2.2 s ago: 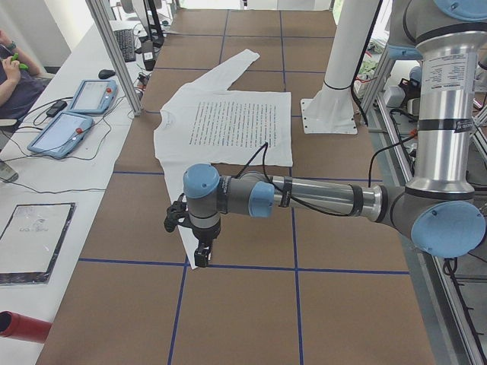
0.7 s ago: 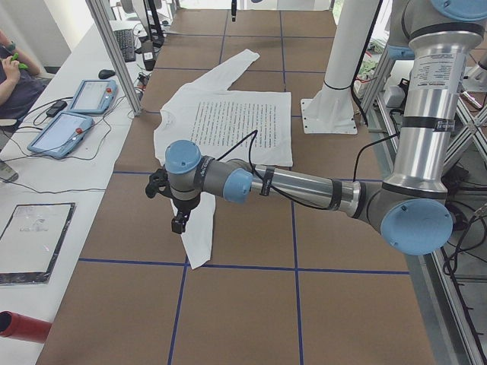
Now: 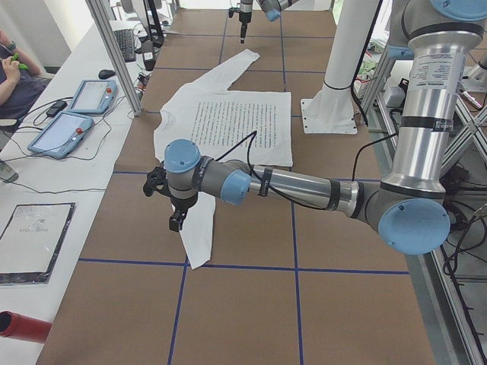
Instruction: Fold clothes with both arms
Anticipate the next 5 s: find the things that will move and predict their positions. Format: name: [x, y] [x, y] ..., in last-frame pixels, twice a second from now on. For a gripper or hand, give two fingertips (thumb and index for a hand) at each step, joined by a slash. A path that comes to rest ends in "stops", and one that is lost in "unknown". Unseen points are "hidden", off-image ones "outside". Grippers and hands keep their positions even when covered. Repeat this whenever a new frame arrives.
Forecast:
green-tipped grabber stick: [15, 62] [15, 62] [15, 62] [15, 62] [15, 62] [15, 62] [16, 62] [7, 55] [5, 52] [10, 43] [17, 35]
hand on the left: [10, 59]/[17, 62] [10, 59]/[17, 62] [10, 59]/[17, 62] [10, 59]/[17, 62] [10, 59]/[17, 62] [10, 59]/[18, 62] [11, 59]/[18, 62] [4, 53]/[9, 56] [3, 52]/[8, 54] [14, 81]/[22, 83] [22, 108]/[29, 111]
hand on the right: [0, 38]/[1, 32] [0, 38]/[1, 32] [0, 38]/[1, 32] [0, 38]/[1, 32] [0, 37]/[1, 31] [0, 37]/[1, 31] [0, 37]/[1, 31] [0, 38]/[1, 33] [3, 49]/[5, 45] [3, 46]/[5, 42] [5, 38]/[8, 32]
robot's right gripper: [243, 44]/[245, 38] [249, 53]/[249, 47] [251, 54]/[252, 48] [252, 55]/[253, 50] [252, 56]/[252, 52] [250, 53]/[250, 53] [242, 44]/[242, 44] [219, 36]/[219, 36] [199, 40]/[199, 40] [192, 70]/[191, 70] [199, 96]/[199, 96]

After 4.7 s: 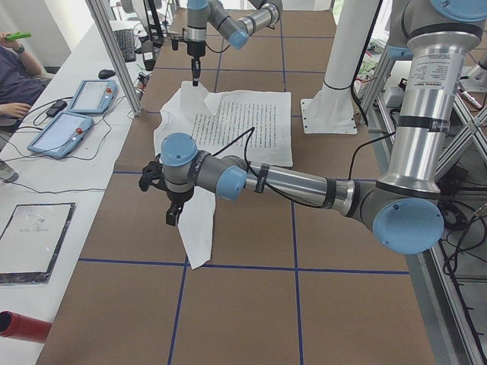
green-tipped grabber stick: [14, 36] [21, 34] [28, 32] [28, 36] [27, 42] [22, 41] [18, 39] [14, 38] [12, 38] stops
hand on the left: [23, 104]/[31, 107] [21, 111]/[27, 115] [19, 118]/[23, 122] stops
hand on the right: [2, 40]/[4, 34] [9, 36]/[12, 31] [16, 33]/[21, 27] [16, 36]/[20, 31] [13, 41]/[18, 37] [9, 41]/[13, 36] [4, 40]/[7, 35] [1, 40]/[3, 34] stops
robot's left gripper: [176, 221]/[186, 198] [176, 222]/[186, 199] [177, 224]/[187, 201] [176, 225]/[186, 201] [176, 225]/[186, 201] [176, 225]/[186, 201] [174, 224]/[184, 201] [172, 223]/[182, 199] [173, 222]/[182, 198] [180, 236]/[186, 213] [190, 258]/[190, 234]
robot's right gripper: [195, 85]/[195, 85] [204, 104]/[204, 104] [204, 116]/[204, 116] [203, 121]/[203, 121] [204, 123]/[204, 123] [204, 127]/[204, 127] [204, 130]/[203, 130] [203, 133]/[201, 126] [203, 125]/[204, 116] [206, 87]/[208, 78] [211, 51]/[211, 42]

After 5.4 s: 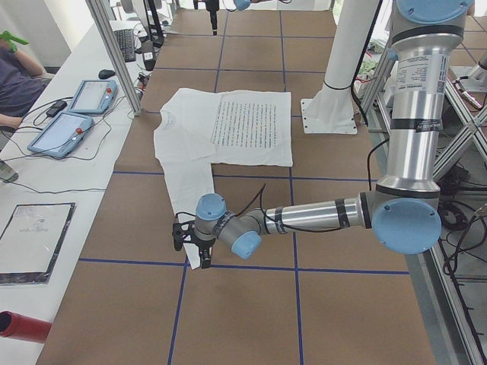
white long-sleeve printed shirt: [215, 136] [215, 136] [215, 136] [215, 136] [215, 136] [215, 136] [215, 136] [216, 135] [216, 134] [219, 131] [220, 128]
green-tipped grabber stick: [9, 39] [7, 34] [6, 29] [7, 30] [9, 32] [10, 32] [9, 30] [8, 32] [7, 37] [11, 28] [13, 29]
robot's left gripper: [202, 264]/[200, 241] [207, 267]/[204, 245] [205, 266]/[202, 246] [205, 268]/[202, 250] [204, 266]/[203, 249] [205, 263]/[203, 251] [203, 251]/[203, 250] [199, 223]/[199, 222] [181, 163]/[181, 163] [189, 100]/[189, 100] [200, 67]/[199, 66]
robot's right gripper: [216, 36]/[215, 27] [219, 34]/[218, 26] [219, 33]/[218, 25] [219, 34]/[218, 25] [219, 33]/[218, 25] [219, 33]/[218, 25] [219, 33]/[218, 25] [220, 31]/[219, 23] [224, 31]/[224, 23] stops

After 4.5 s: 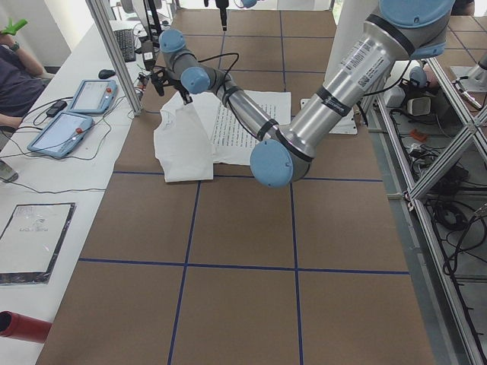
robot's left gripper: [188, 102]/[188, 102] [199, 67]/[199, 67] [211, 71]/[211, 71] [220, 79]/[220, 79] [228, 83]/[222, 71] [229, 89]/[222, 75] [233, 107]/[228, 92] [240, 127]/[239, 111] [246, 136]/[246, 120] stops
robot's right gripper: [226, 31]/[226, 23] [227, 32]/[227, 23] [228, 32]/[228, 24] [228, 32]/[228, 24] [229, 33]/[229, 25] [231, 37]/[231, 29] [244, 53]/[245, 45] [263, 71]/[265, 62] [280, 85]/[281, 75] [287, 96]/[288, 85] [286, 96]/[287, 87]

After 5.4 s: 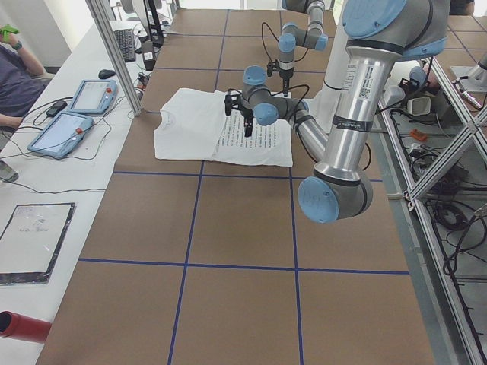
green-tipped grabber stick: [8, 31] [9, 32] [11, 32] [13, 33] [17, 39] [18, 38] [19, 36] [20, 34] [14, 31] [13, 31] [19, 34]
robot's left gripper: [247, 136]/[247, 120] [246, 136]/[246, 120] [246, 135]/[246, 119] [246, 135]/[246, 119] [246, 136]/[246, 119] [253, 143]/[251, 127] [272, 157]/[268, 142] [287, 164]/[282, 149] [289, 167]/[285, 155] stops
robot's right gripper: [287, 97]/[287, 89] [287, 96]/[288, 91] [289, 96]/[289, 91] [289, 96]/[289, 92] [289, 94]/[289, 94] [287, 89]/[287, 89] [283, 86]/[283, 85] stops

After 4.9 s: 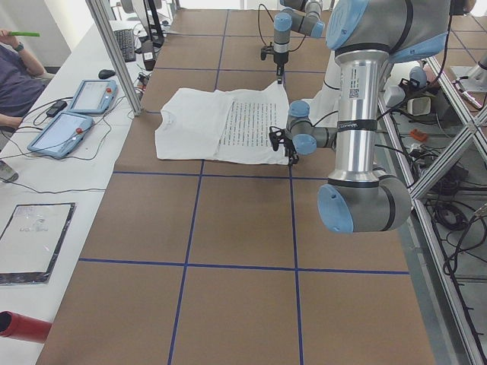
white long-sleeve printed shirt: [224, 125] [224, 125] [224, 125] [226, 124] [233, 122] [240, 120] [243, 119] [238, 121] [233, 122] [228, 122] [224, 122]
green-tipped grabber stick: [20, 34] [15, 32] [16, 34] [18, 36] [15, 33] [13, 31] [11, 30] [13, 35] [12, 34] [8, 27] [4, 19]
robot's left gripper: [290, 165]/[287, 156] [290, 165]/[287, 157] [289, 161]/[288, 158] [290, 155]/[290, 154] [297, 140]/[297, 140] [303, 131]/[303, 131] [318, 120]/[318, 119] [307, 119]/[307, 118] [273, 113]/[272, 112] [243, 119]/[243, 118] [230, 124]/[230, 123]
robot's right gripper: [280, 84]/[281, 84] [280, 84]/[280, 84] [280, 84]/[280, 83] [278, 82]/[278, 81] [279, 73]/[279, 73] [287, 64]/[287, 64] [297, 57]/[297, 57] [284, 58]/[284, 58] [258, 51]/[258, 51] [238, 51]/[238, 51] [223, 57]/[223, 57]

